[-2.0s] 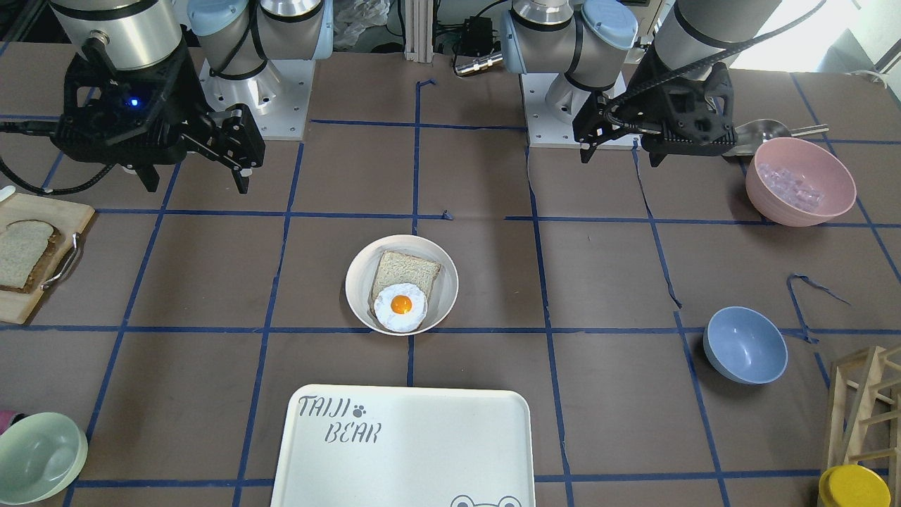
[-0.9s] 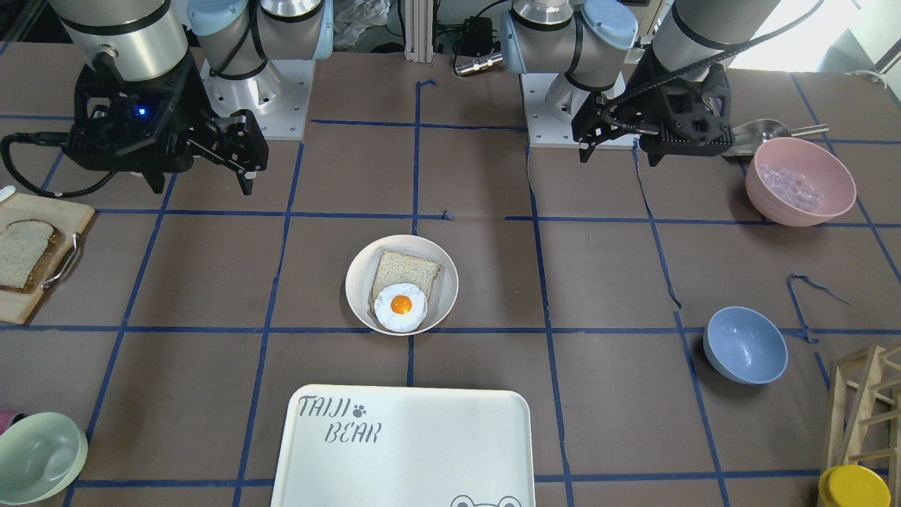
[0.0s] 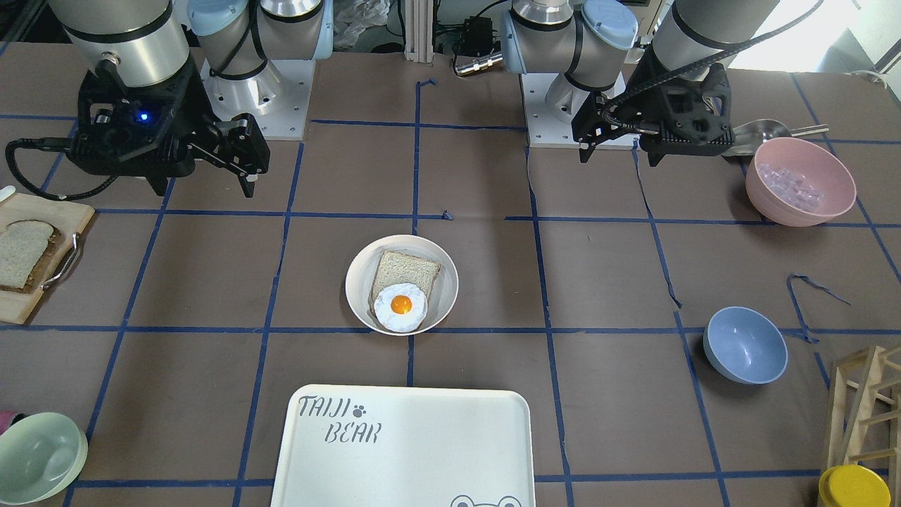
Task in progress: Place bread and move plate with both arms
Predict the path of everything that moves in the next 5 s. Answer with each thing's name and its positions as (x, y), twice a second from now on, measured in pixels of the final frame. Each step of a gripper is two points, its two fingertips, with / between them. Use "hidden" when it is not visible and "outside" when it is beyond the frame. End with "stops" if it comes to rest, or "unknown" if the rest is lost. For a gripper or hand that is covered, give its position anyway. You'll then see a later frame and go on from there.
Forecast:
robot's right gripper: (249, 190)/(170, 189) (263, 189)/(185, 197) (260, 193)/(180, 203) (254, 199)/(172, 208) (188, 217)/(108, 214) (75, 229)/(5, 216) (44, 262)/outside (48, 263)/outside (54, 258)/(11, 252) (54, 256)/(16, 251) (50, 255)/(24, 251)

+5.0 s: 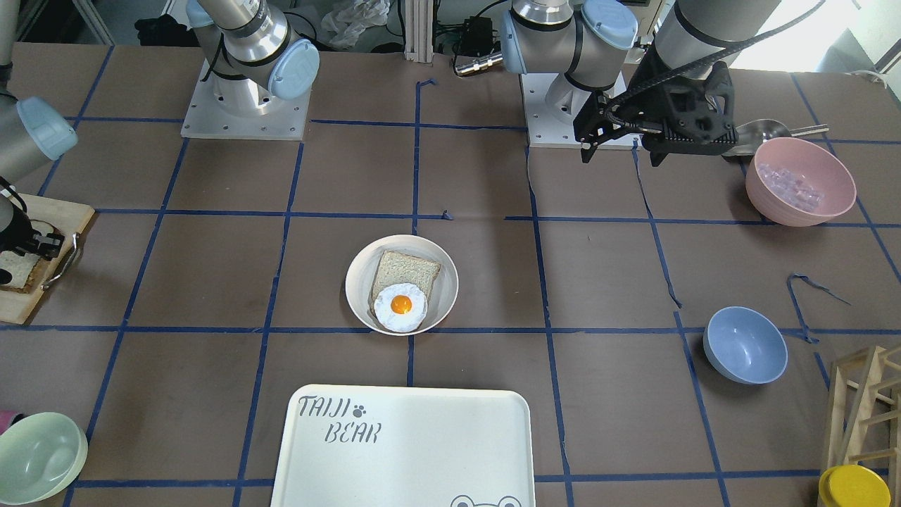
brown-crusted bread slice: (21, 254) (21, 254) (15, 256) (8, 259) (128, 265) (268, 273) (341, 279) (363, 283) (385, 287) (396, 290) (399, 287)
robot's right gripper: (50, 255)/(24, 251) (47, 255)/(37, 254) (41, 253)/(36, 252) (33, 246)/(29, 245) (120, 253)/(115, 252) (304, 251)/(300, 250) (396, 266)/(392, 264) (417, 268)/(414, 267) (418, 268)/(414, 267) (419, 269)/(413, 267) (444, 278)/(399, 268)

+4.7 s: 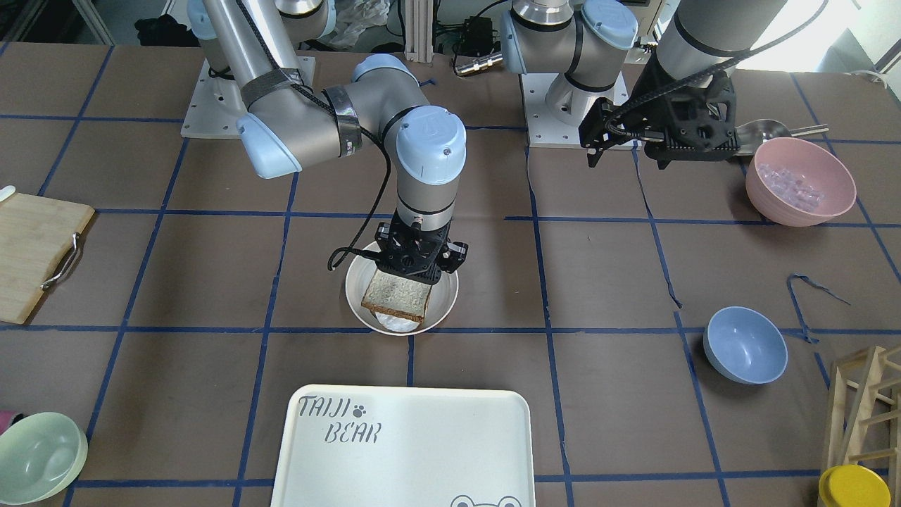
white round plate: (401, 284) (401, 284) (401, 284) (401, 284) (401, 284) (401, 284) (401, 284) (401, 284) (399, 290) (397, 297) (398, 304)
pale bread slice: (404, 282) (404, 282) (404, 282) (404, 282) (404, 282) (404, 282) (404, 282) (404, 282) (401, 287) (397, 294) (398, 302)
fried egg: (401, 307) (401, 307) (401, 307) (401, 307) (401, 307) (401, 307) (401, 307) (401, 307) (402, 313) (402, 321) (407, 328)
robot's left gripper: (656, 164)/(592, 163) (652, 167)/(590, 166) (645, 198)/(584, 197) (596, 239)/(542, 234) (556, 251)/(505, 248) (532, 271)/(482, 268) (515, 292)/(466, 289) (486, 298)/(450, 297) (474, 294)/(444, 294) (451, 292)/(448, 292) (454, 293)/(451, 294)
robot's right gripper: (428, 272)/(407, 266) (441, 281)/(387, 272) (352, 272)/(287, 271) (257, 232)/(182, 245) (237, 209)/(157, 217) (265, 198)/(187, 202) (250, 199)/(171, 200) stops

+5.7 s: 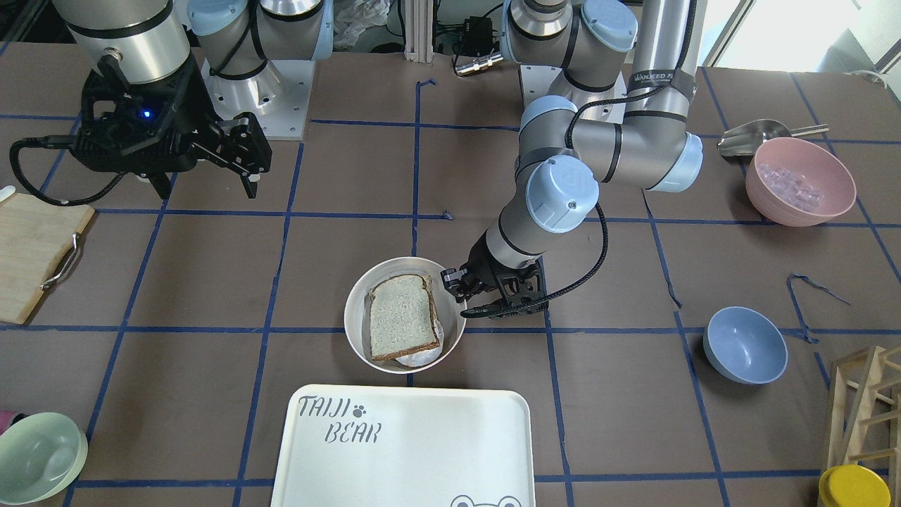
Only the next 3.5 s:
brown-crusted bread slice: (403, 317) (408, 361) (409, 400) (402, 425) (395, 450) (391, 465) stops
white round plate: (404, 314) (413, 358) (418, 397) (411, 421) (405, 445) (401, 459) stops
pale bread slice: (403, 313) (411, 356) (415, 394) (408, 419) (402, 444) (398, 458) stops
fried egg: (417, 339) (424, 388) (428, 429) (422, 452) (416, 475) (412, 489) stops
robot's left gripper: (460, 298)/(458, 299) (478, 334)/(476, 334) (482, 395)/(480, 395) (470, 449)/(467, 449) (467, 452)/(463, 452) (489, 443)/(451, 446) (539, 400)/(481, 404) (608, 330)/(545, 331)

